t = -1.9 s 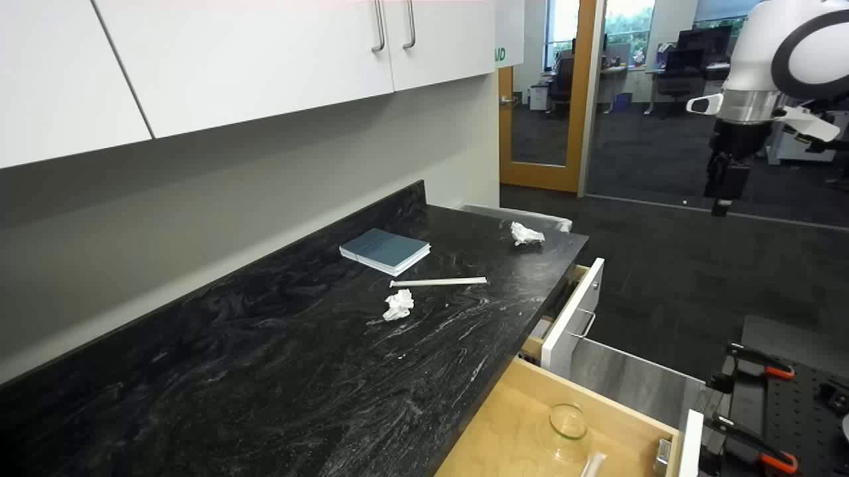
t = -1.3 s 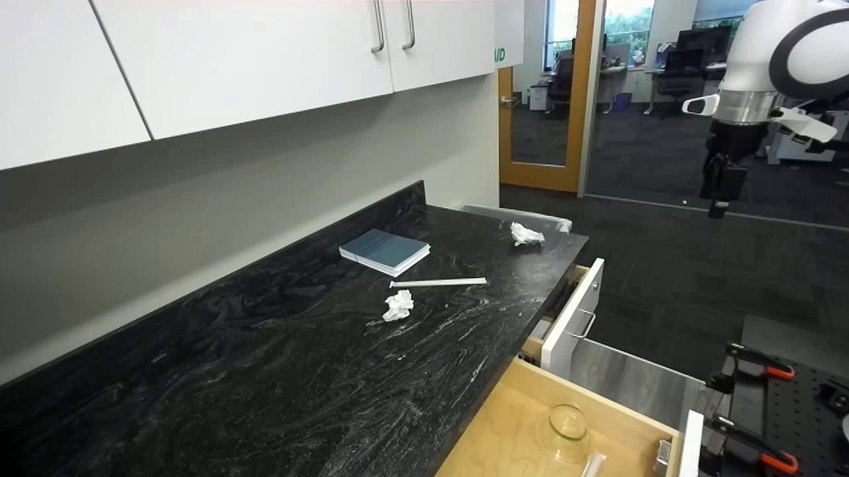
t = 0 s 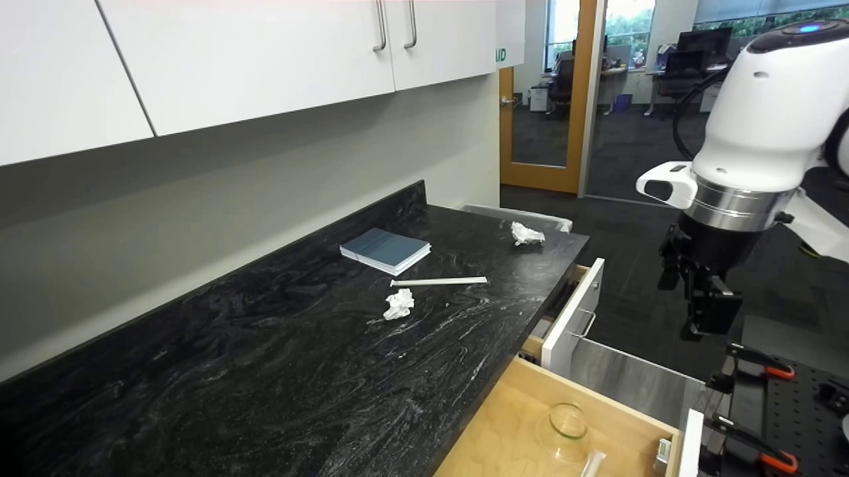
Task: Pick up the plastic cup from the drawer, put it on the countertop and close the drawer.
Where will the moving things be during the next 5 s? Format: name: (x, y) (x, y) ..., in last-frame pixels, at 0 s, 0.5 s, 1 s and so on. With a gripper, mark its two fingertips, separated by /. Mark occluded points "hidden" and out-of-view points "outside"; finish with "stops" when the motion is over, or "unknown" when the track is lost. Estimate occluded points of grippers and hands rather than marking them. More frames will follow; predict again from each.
clear plastic cup: (564, 432) (564, 432) (564, 432) (564, 432) hidden hidden hidden hidden hidden hidden (543, 420)
gripper: (663, 289)/(686, 335) (630, 320)/(649, 375) (603, 356)/(608, 418) (597, 362)/(601, 423) (604, 371)/(604, 432) (578, 394)/(575, 451) (564, 398)/(558, 451) (574, 384)/(565, 428) (576, 388)/(573, 403) (573, 404)/(573, 407) (562, 409)/(561, 412)

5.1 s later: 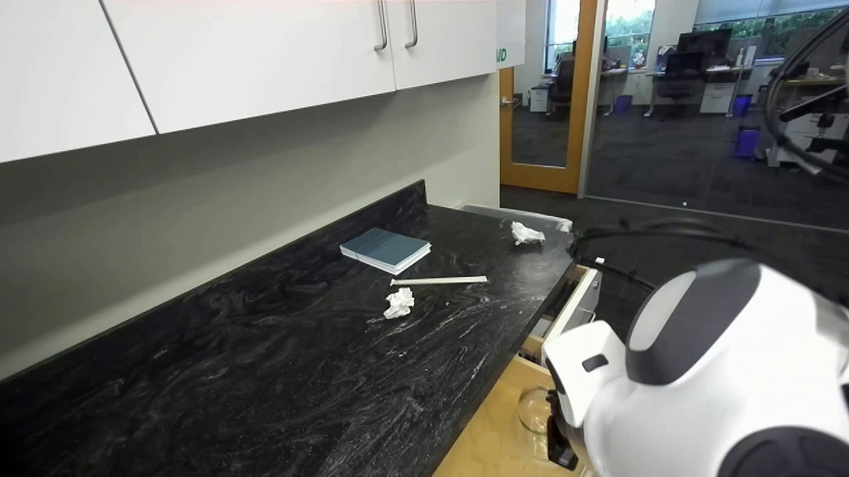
clear plastic cup: (543, 420) (457, 333) (445, 325) (410, 298) (375, 329) hidden hidden (369, 326) stops
gripper: (555, 398)/(554, 401) (468, 302)/(467, 305) (457, 303)/(456, 306) (427, 273)/(425, 276) (394, 311)/(393, 313) (381, 299)/(364, 322) (394, 277)/(362, 326) (468, 296)/(453, 366) (472, 303)/(459, 374) (581, 434)/outside (673, 441)/outside

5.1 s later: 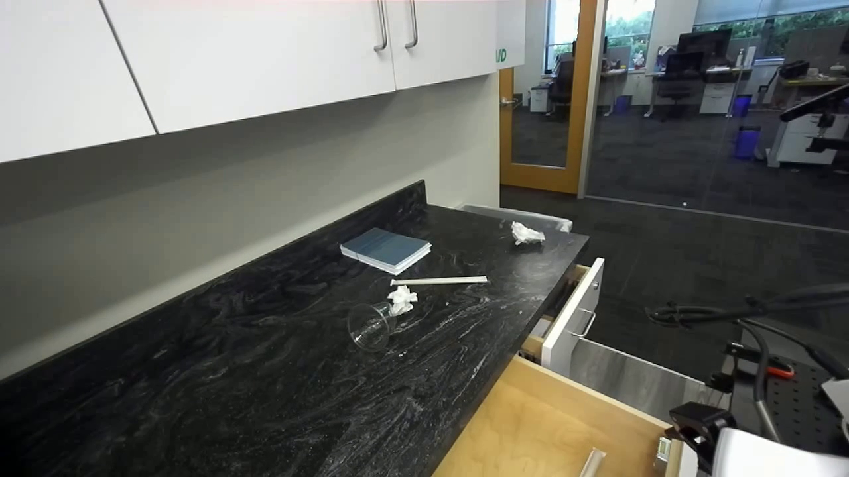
wooden drawer with white front: (573, 448) (573, 448) (573, 448) (573, 448) (573, 448) (566, 445) (559, 442) (545, 437) (518, 428) (498, 421) (492, 419)
gripper: (674, 438)/outside (714, 475)/outside outside outside outside outside outside outside outside (528, 473)/(528, 473) (522, 470)/(523, 470)

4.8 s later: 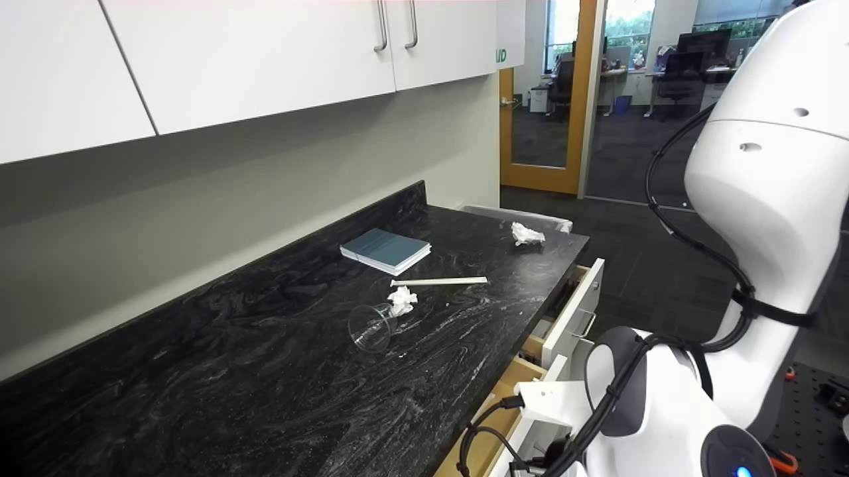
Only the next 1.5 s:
gripper: (524, 472)/(524, 472) (522, 468)/(522, 468) (511, 457)/(511, 457) (513, 455)/(514, 455)

